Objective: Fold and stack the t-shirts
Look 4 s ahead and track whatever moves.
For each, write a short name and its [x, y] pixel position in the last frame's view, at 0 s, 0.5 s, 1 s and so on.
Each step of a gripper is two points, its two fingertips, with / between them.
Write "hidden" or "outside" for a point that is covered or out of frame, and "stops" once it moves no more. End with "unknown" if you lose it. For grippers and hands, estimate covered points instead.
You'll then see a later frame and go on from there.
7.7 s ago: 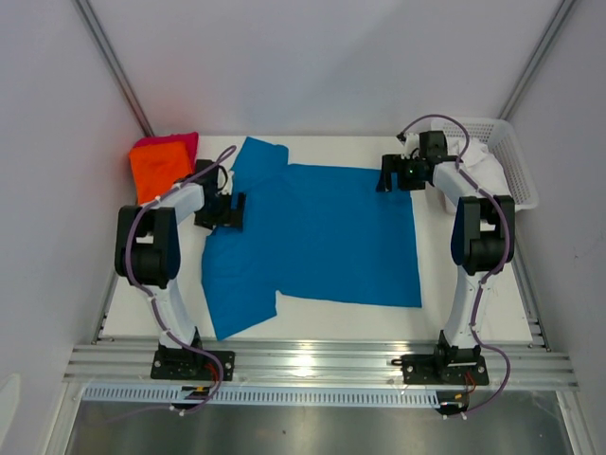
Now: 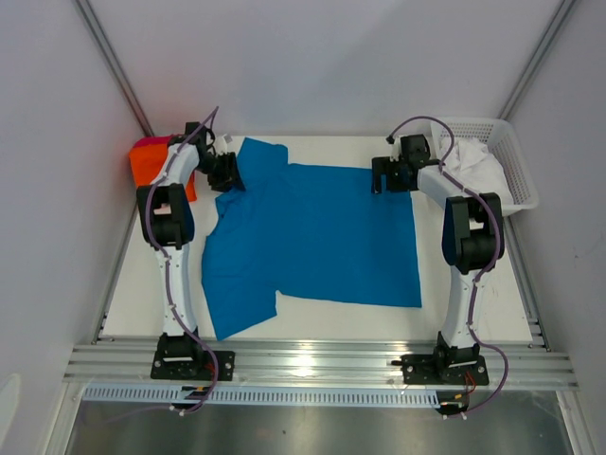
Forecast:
robot's left gripper: [236, 193]/[246, 190] [238, 197]/[238, 197] [230, 193]/[230, 193] [220, 195]/[220, 195] [214, 198]/[214, 198] [215, 198]/[215, 198] [215, 197]/[215, 197] [204, 194]/[226, 190] [190, 208]/[220, 211]
robot's right gripper: [373, 191]/[398, 189] [382, 189]/[408, 186] [389, 182]/[416, 180] [381, 191]/[407, 189] [377, 191]/[403, 189] [388, 188]/[388, 188] [389, 187]/[389, 187] [379, 189]/[399, 186] [387, 187]/[408, 187]

